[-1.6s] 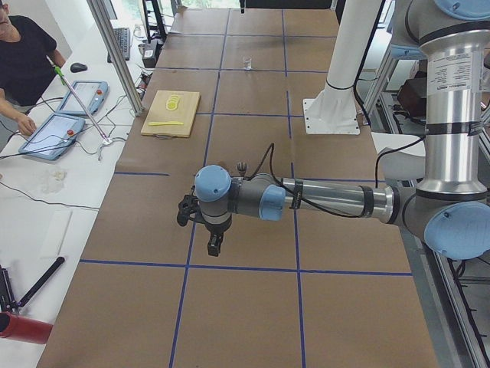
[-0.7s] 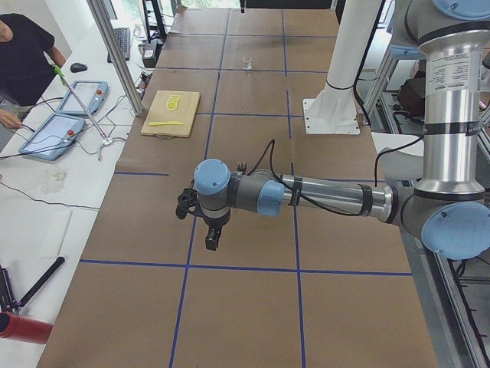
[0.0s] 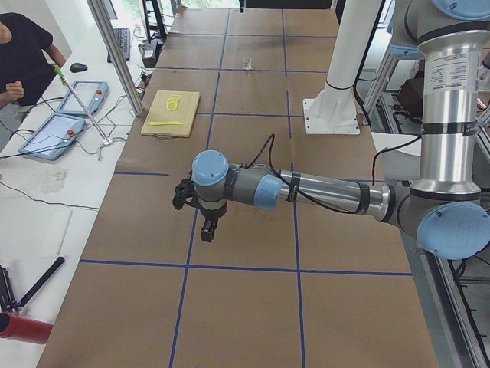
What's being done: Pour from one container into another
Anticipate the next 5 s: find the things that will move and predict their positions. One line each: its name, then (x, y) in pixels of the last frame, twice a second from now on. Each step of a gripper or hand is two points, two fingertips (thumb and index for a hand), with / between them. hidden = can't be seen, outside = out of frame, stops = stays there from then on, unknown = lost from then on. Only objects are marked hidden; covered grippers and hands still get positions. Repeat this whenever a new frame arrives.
hand on the left: (19, 84)/(23, 91) (29, 83)/(33, 89) (39, 82)/(42, 86) (47, 82)/(50, 85) (44, 88)/(44, 93) (40, 94)/(37, 100) (43, 99)/(42, 104) (47, 103)/(48, 109) (49, 105)/(52, 111) (50, 103)/(53, 109) (58, 100)/(60, 107)
robot's left gripper: (211, 237)/(220, 213) (212, 233)/(221, 209) (215, 213)/(224, 191) (222, 188)/(228, 168) (239, 171)/(241, 152) (248, 168)/(248, 150) (259, 175)/(256, 159) (258, 181)/(256, 168) (253, 180)/(251, 164) (251, 180)/(250, 164) (248, 183)/(248, 170)

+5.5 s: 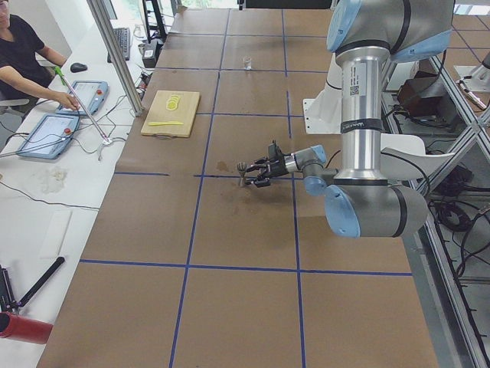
steel jigger: (242, 174) (242, 174) (242, 174) (242, 174) (242, 174) (241, 174) (241, 174) (240, 168) (239, 153) (239, 132) (240, 121)
hand on the left: (76, 101)/(78, 107) (62, 102)/(63, 108) (49, 103)/(48, 109) (37, 113)/(38, 119) (30, 120)/(34, 125) (35, 107)/(38, 112) (39, 95)/(43, 98) (42, 88)/(46, 90) stops
robot's left gripper: (246, 183)/(246, 172) (244, 184)/(245, 173) (244, 186)/(244, 175) (242, 185)/(243, 174) (242, 182)/(242, 172) (241, 183)/(241, 173) (239, 180)/(239, 176) (237, 174)/(237, 171) (235, 161)/(236, 157) (235, 139)/(236, 136) (235, 122)/(237, 119)

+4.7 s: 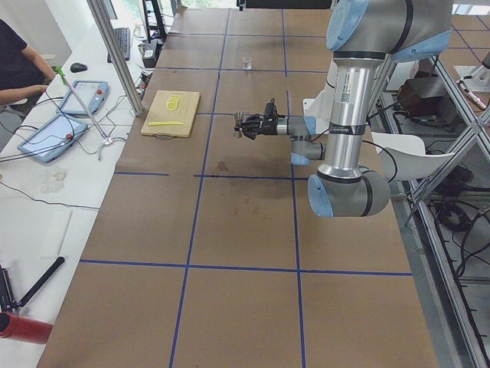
steel jigger: (239, 124) (240, 119) (242, 114) (243, 109) (241, 108) (239, 107) (237, 106) (237, 106) (236, 103) stops
robot's left gripper: (235, 130)/(236, 126) (236, 119)/(237, 117) (239, 114)/(240, 111) (240, 114)/(241, 111) (236, 112)/(238, 109) (235, 110)/(237, 107) (235, 110)/(236, 107) (235, 110)/(236, 107) (234, 106)/(236, 104) stops
robot's right gripper: (241, 12)/(238, 9) (240, 15)/(237, 11) (245, 26)/(241, 23) (249, 37)/(245, 35) (254, 48)/(250, 45) (255, 54)/(253, 48) (257, 58)/(256, 51) (254, 59)/(254, 52) (252, 63)/(252, 56) stops

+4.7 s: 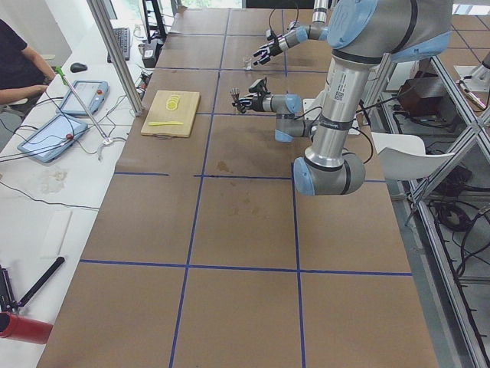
steel jigger: (235, 100) (234, 100) (232, 100) (232, 100) (232, 100) (232, 101) (232, 101) (233, 100) (236, 97) (239, 94) (242, 90)
small clear glass beaker: (247, 63) (247, 63) (247, 63) (247, 63) (247, 63) (247, 63) (247, 64) (247, 63) (247, 59) (246, 55) (247, 52)
hand on the left: (43, 87)/(47, 89) (46, 83)/(50, 85) (48, 79)/(53, 80) (49, 77)/(54, 77) (48, 78)/(53, 79) (43, 85)/(47, 87) stops
robot's left gripper: (233, 105)/(235, 103) (231, 103)/(233, 101) (230, 104)/(233, 101) (230, 104)/(233, 102) (230, 104)/(233, 102) (230, 106)/(233, 104) (230, 106)/(233, 104) (231, 105)/(233, 103) (231, 105)/(233, 103) (234, 104)/(236, 102) (241, 92)/(244, 91)
robot's right gripper: (252, 64)/(252, 57) (252, 65)/(252, 58) (250, 69)/(250, 61) (247, 68)/(248, 60) (246, 68)/(247, 60) (245, 69)/(246, 61) (243, 69)/(244, 61) (241, 68)/(242, 63) (241, 67)/(241, 62) (240, 61)/(240, 56) (241, 55)/(240, 50)

